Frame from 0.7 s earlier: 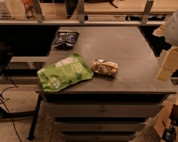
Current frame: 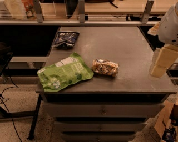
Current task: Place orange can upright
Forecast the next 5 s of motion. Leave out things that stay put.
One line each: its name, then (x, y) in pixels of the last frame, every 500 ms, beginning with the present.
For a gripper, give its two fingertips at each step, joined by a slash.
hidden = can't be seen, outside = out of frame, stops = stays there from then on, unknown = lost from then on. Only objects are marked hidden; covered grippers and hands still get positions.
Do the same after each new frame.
orange can: (105, 68) (105, 68) (105, 68) (105, 68) (105, 68) (105, 68) (105, 68) (105, 68) (106, 68) (108, 67) (114, 61)
robot gripper: (152, 78)/(148, 33) (134, 73)/(131, 34) (116, 69)/(114, 36) (101, 68)/(101, 39) (98, 73)/(100, 44) (97, 77)/(100, 48) (97, 79)/(101, 51) (97, 81)/(102, 54) (98, 79)/(102, 58) (100, 75)/(104, 59) (105, 69)/(109, 52)

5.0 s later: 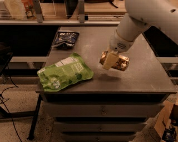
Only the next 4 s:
orange can: (114, 61) (118, 56) (121, 54) (122, 52) (123, 50) (125, 53) (126, 55) (129, 57) (132, 59)
robot gripper: (105, 69)/(109, 52) (108, 62)/(112, 46) (111, 58)/(115, 43) (114, 55)/(118, 41) (116, 52)/(122, 40) (118, 54)/(123, 42) (120, 56)/(125, 44) (124, 60)/(128, 45) (131, 69)/(133, 43)

